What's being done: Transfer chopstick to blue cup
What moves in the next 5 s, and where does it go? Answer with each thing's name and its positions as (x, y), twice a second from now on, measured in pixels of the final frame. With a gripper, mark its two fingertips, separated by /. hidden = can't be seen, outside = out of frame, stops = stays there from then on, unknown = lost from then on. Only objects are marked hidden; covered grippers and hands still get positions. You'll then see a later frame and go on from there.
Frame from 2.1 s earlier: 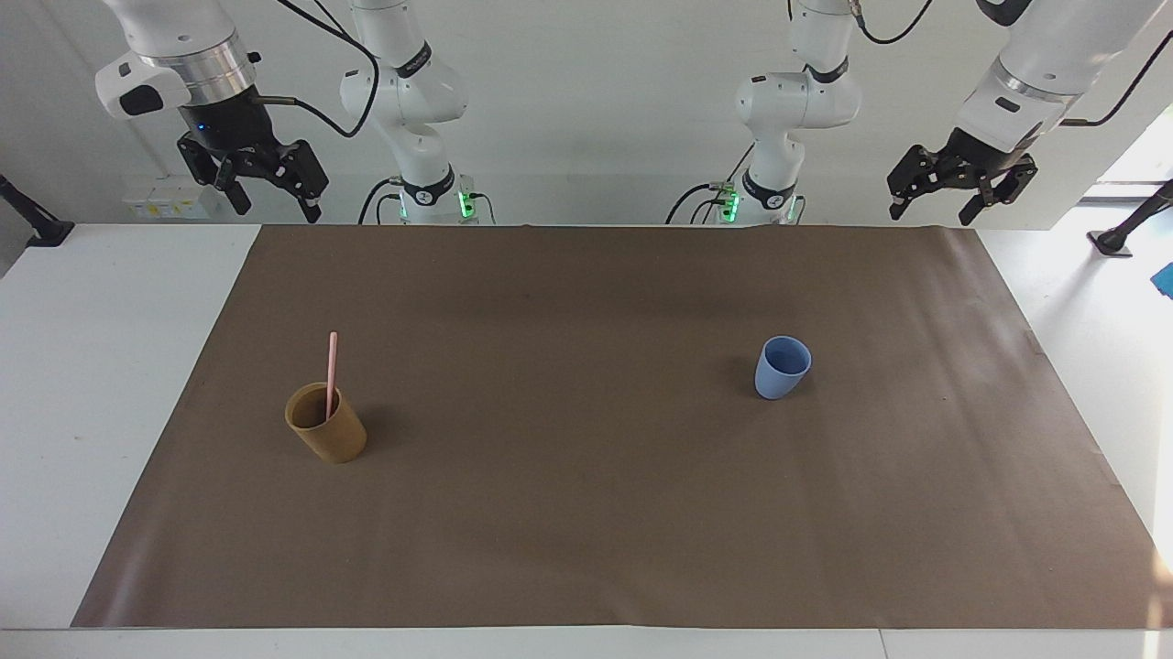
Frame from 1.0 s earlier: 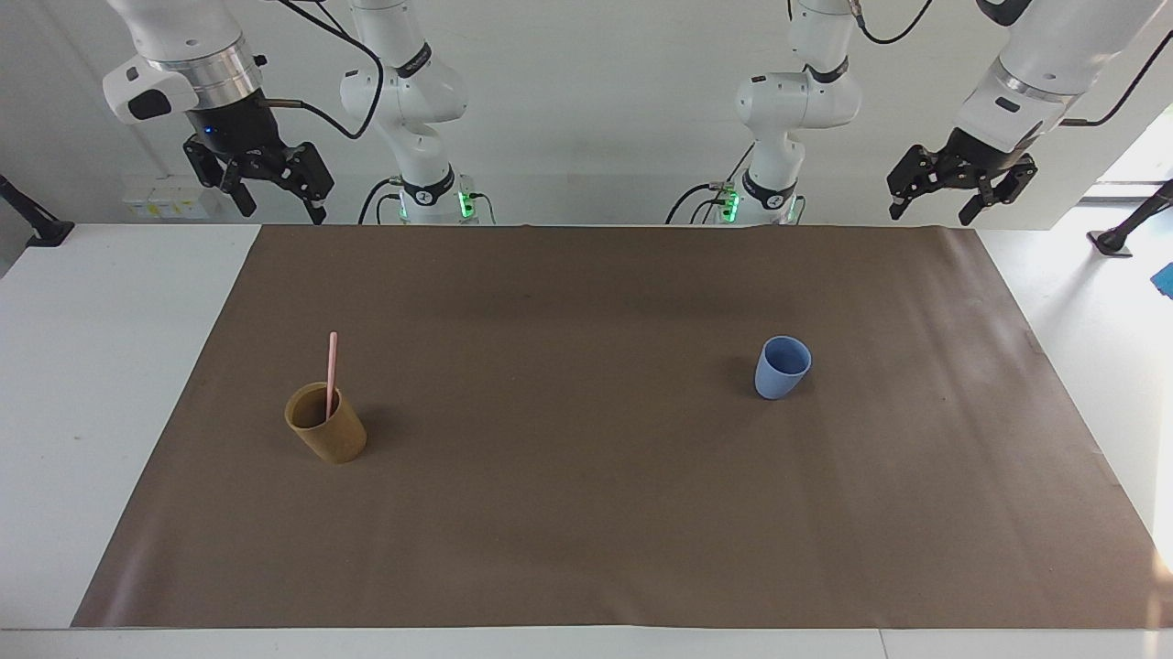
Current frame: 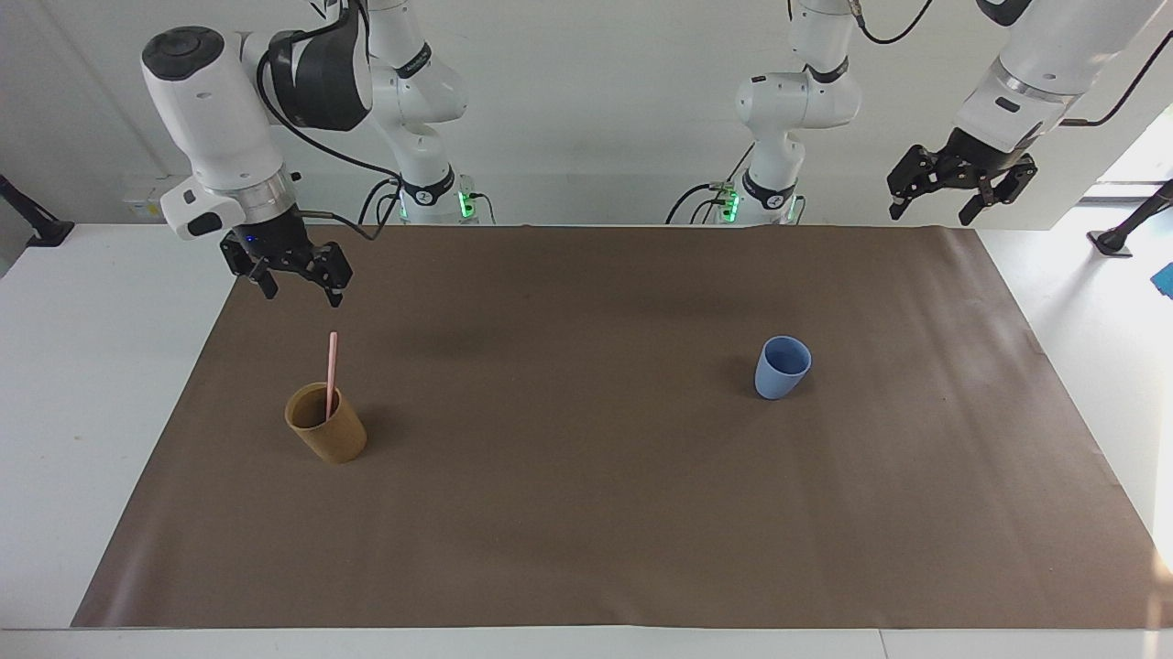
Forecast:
pink chopstick: (330, 390) (330, 390) (327, 392) (317, 389) (305, 351) (324, 325) (355, 324) stops
robot's left gripper: (899, 214)/(964, 219) (899, 214)/(964, 219) (899, 214)/(964, 219) (899, 214)/(964, 219) (899, 214)/(964, 219) (899, 214)/(964, 219) (899, 214)/(964, 219) (899, 214)/(964, 219) (886, 206)/(951, 211) (818, 296)/(877, 299) (791, 343)/(845, 345)
robot's right gripper: (275, 294)/(335, 302) (301, 340)/(349, 344) (321, 349)/(334, 350) (313, 343)/(319, 343) (282, 278)/(288, 279) (318, 266)/(323, 267) (347, 264)/(352, 265) stops

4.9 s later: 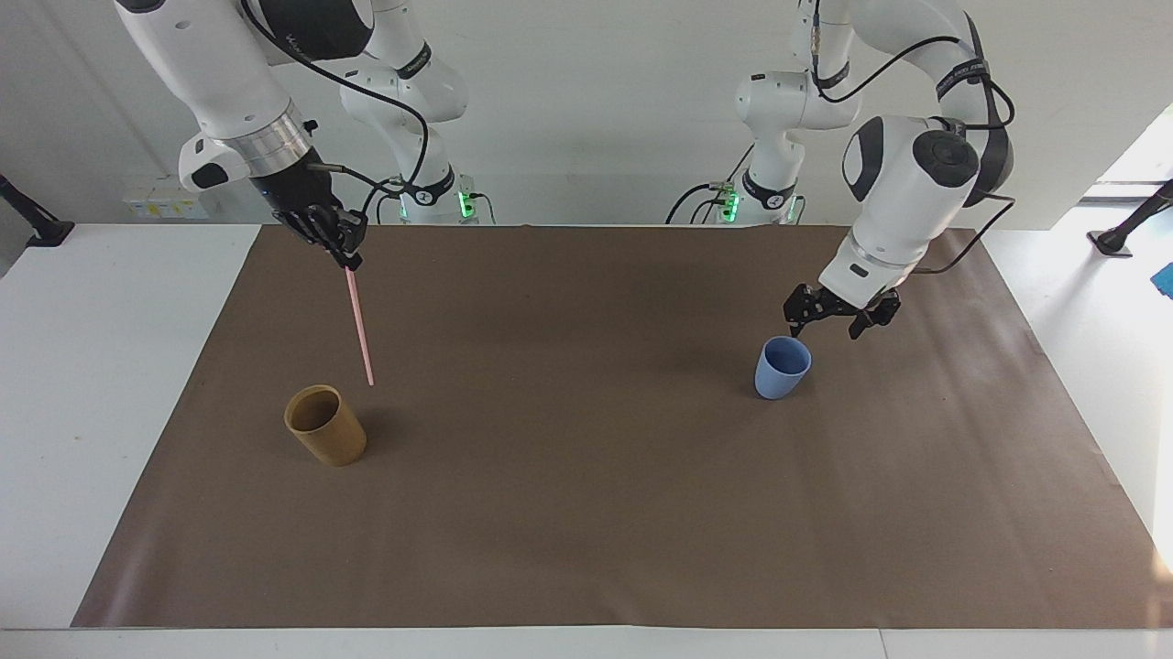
pink chopstick: (359, 324) (361, 322) (357, 320) (357, 320) (336, 313) (330, 311) (337, 310) (358, 304) (402, 290) (471, 284) (527, 296)
blue cup: (783, 368) (782, 368) (780, 367) (759, 356) (643, 333) (589, 333) (575, 334) (575, 347) stops
robot's left gripper: (797, 335)/(851, 337) (784, 354)/(829, 355) (800, 359)/(807, 360) (782, 350)/(785, 350) (662, 322)/(664, 322) (608, 328)/(611, 328) (596, 327)/(598, 328) (593, 340)/(597, 340) (601, 342)/(646, 344) (745, 327)/(804, 326) (862, 274)/(926, 281)
robot's right gripper: (350, 264)/(355, 265) (350, 262)/(355, 263) (347, 262)/(352, 263) (346, 262)/(351, 263) (325, 256)/(330, 257) (320, 254)/(325, 256) (324, 254)/(328, 256) (344, 249)/(348, 251) (380, 236)/(384, 238) (472, 224)/(475, 226) (534, 240)/(537, 242)

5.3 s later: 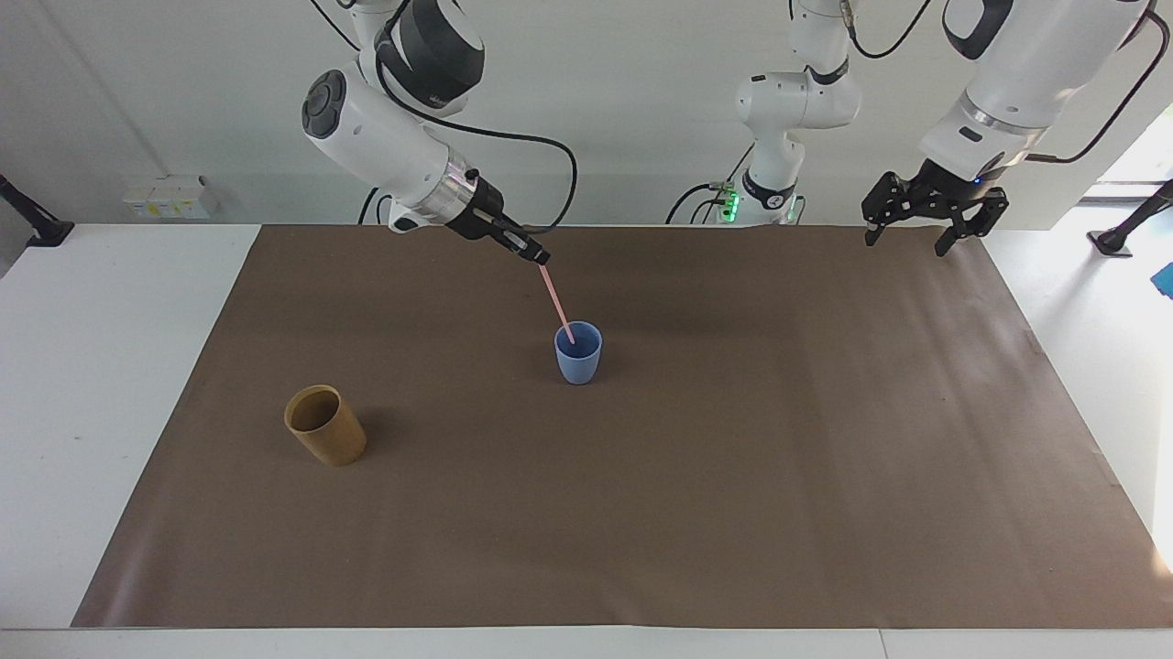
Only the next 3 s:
pink chopstick: (557, 302) (567, 325) (559, 332) stops
robot's left gripper: (874, 240)/(939, 249) (879, 209)/(946, 217) stops
robot's right gripper: (541, 257)/(544, 259) (555, 283)/(558, 286) (549, 290)/(553, 294) (525, 285)/(554, 310) (411, 315)/(459, 331) (289, 270)/(347, 282) (273, 229)/(336, 239)

